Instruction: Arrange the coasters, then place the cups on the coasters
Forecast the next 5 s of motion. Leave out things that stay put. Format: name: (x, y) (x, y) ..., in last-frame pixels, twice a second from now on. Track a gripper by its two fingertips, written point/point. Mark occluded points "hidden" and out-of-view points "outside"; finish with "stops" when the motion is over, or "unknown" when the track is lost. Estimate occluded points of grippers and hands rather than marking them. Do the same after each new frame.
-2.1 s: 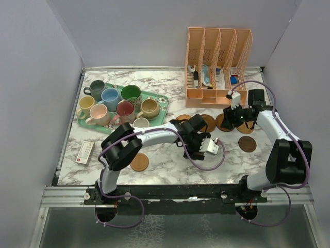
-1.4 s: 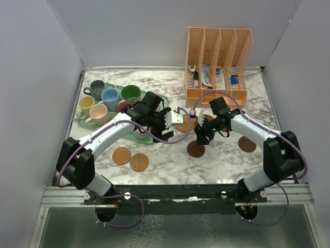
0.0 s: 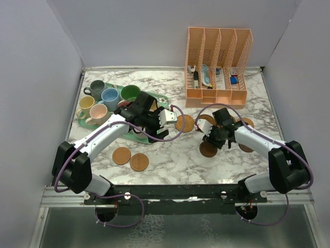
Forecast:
dark brown wooden coaster: (208, 149) (218, 147) (227, 145) (230, 145) (230, 145) (228, 144) stops
robot's left gripper: (161, 125)/(164, 140) (161, 125)/(163, 140) (161, 125)/(163, 140) (161, 125)/(163, 140) (161, 125)/(163, 140) (161, 125)/(163, 140) (161, 126)/(163, 141) (160, 126)/(162, 141) (146, 140)/(146, 156) (137, 157)/(134, 172) (143, 157)/(140, 171)
robot's right gripper: (214, 145)/(216, 139) (231, 141)/(234, 135) (235, 141)/(238, 135) (227, 142)/(230, 137) (223, 143)/(227, 138) (222, 143)/(225, 137) (220, 142)/(223, 137) (219, 138)/(223, 132) (213, 133)/(217, 128) stops

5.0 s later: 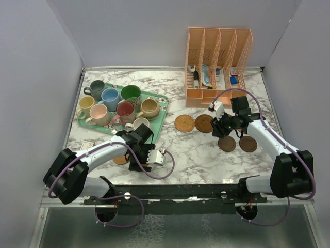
light brown wooden coaster: (139, 162) (144, 161) (158, 157) (183, 151) (200, 146) (204, 145) stops
robot's left gripper: (143, 157)/(140, 171) (150, 157)/(147, 171) (165, 155)/(161, 167) (189, 150)/(184, 161) (209, 146)/(205, 156) (211, 145)/(207, 156) (201, 139)/(196, 153) (156, 136)/(156, 151) (142, 130)/(146, 145) stops
robot's right gripper: (212, 134)/(216, 129) (213, 135)/(216, 129) (214, 134)/(219, 129) (224, 130)/(229, 126) (227, 129)/(233, 126) (228, 129)/(234, 126) (220, 131)/(225, 127) (214, 132)/(219, 127) (201, 145)/(204, 139) (202, 147)/(205, 140) (204, 147)/(207, 139)

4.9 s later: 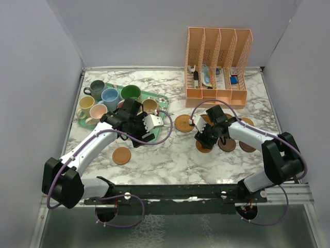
robot's right gripper: (204, 147)/(207, 139) (204, 146)/(208, 139) (205, 146)/(209, 139) (207, 145)/(211, 138) (209, 144)/(213, 137) (213, 142)/(217, 135) (213, 142)/(217, 135) (212, 144)/(215, 138) (212, 146)/(214, 140) (213, 149)/(216, 143) (212, 148)/(215, 143)

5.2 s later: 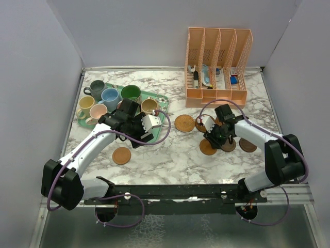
robot's left gripper: (140, 131)/(145, 144) (140, 131)/(145, 144) (140, 130)/(145, 144) (140, 131)/(145, 144) (138, 133)/(142, 147) (120, 148)/(123, 162) (116, 148)/(119, 161) (117, 148)/(120, 162) (130, 149)/(130, 163) (139, 151)/(139, 165) (128, 144)/(130, 161)
robot's right gripper: (212, 147)/(215, 142) (211, 145)/(214, 141) (210, 142)/(213, 138) (210, 142)/(213, 137) (208, 135)/(212, 129) (209, 133)/(215, 126) (209, 134)/(215, 127) stops

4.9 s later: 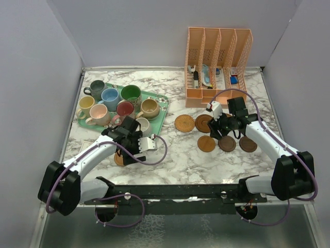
light brown wooden coaster: (123, 158) (123, 158) (124, 158) (142, 153) (160, 149) (179, 145) (183, 143) stops
robot's left gripper: (132, 145)/(133, 162) (124, 143)/(126, 161) (129, 143)/(132, 160) (144, 145)/(144, 162) (166, 144)/(164, 159) (186, 131)/(186, 145) (190, 129)/(191, 143) (191, 130)/(192, 144) (191, 131)/(193, 145) (191, 129)/(193, 144) (186, 111)/(191, 127)
robot's right gripper: (211, 135)/(216, 128) (210, 135)/(216, 129) (210, 135)/(216, 129) (211, 135)/(216, 129) (214, 133)/(220, 127) (221, 130)/(228, 125) stops

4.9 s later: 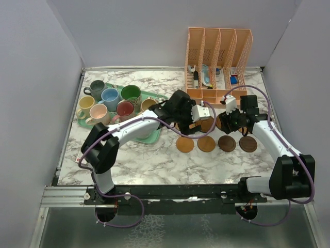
patterned mug with green interior: (131, 96) (131, 96) (131, 96) (131, 96) (132, 94) (133, 91) (134, 87) (158, 79) (175, 77) (184, 80) (192, 82)
robot's left gripper: (191, 116)/(194, 133) (152, 97)/(162, 111) (118, 90)/(132, 98) (119, 82)/(130, 87) (122, 88)/(127, 90) (126, 91)/(127, 92) (126, 81)/(128, 82) (147, 67)/(148, 68) (167, 70)/(169, 70) (173, 73)/(175, 74) (176, 76)/(177, 76)
robot's right gripper: (222, 129)/(229, 124) (222, 126)/(230, 120) (221, 123)/(233, 115) (220, 125)/(232, 116) (220, 126)/(232, 117) (220, 126)/(232, 118) (216, 114)/(227, 105) (197, 79)/(207, 71) (187, 73)/(198, 68) (188, 79)/(197, 76) (192, 79)/(195, 79)

